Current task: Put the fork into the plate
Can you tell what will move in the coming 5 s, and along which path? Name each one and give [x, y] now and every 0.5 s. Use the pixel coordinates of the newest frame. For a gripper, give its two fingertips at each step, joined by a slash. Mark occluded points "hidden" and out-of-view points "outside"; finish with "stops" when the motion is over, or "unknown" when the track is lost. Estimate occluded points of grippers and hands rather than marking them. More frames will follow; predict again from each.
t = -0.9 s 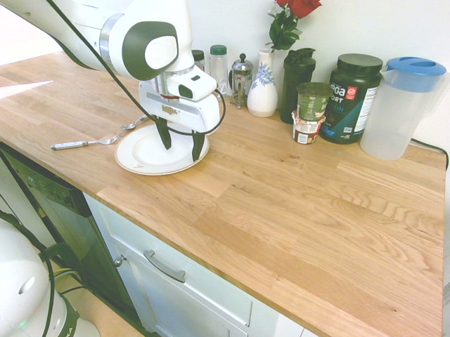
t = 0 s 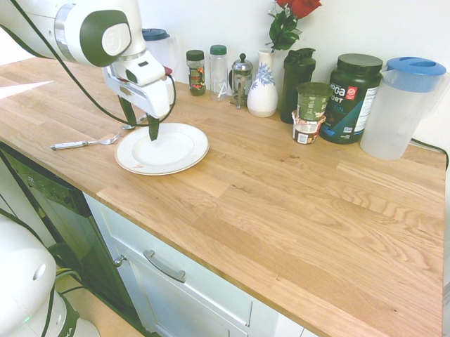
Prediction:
fork with white handle: [86, 143] [86, 143] [86, 143] [86, 143] [86, 143] [86, 143] [85, 142] [90, 134] [105, 118] [136, 118] [154, 142]
gripper: [155, 137]/[136, 124] [107, 127]/[93, 113] [80, 135]/[67, 122] [77, 145]/[66, 133] [81, 148]/[70, 136] [82, 145]/[74, 137] [76, 144]/[72, 141] [74, 142]/[73, 142] [85, 121]/[84, 121] [125, 119]/[124, 119] [142, 146]/[142, 146]

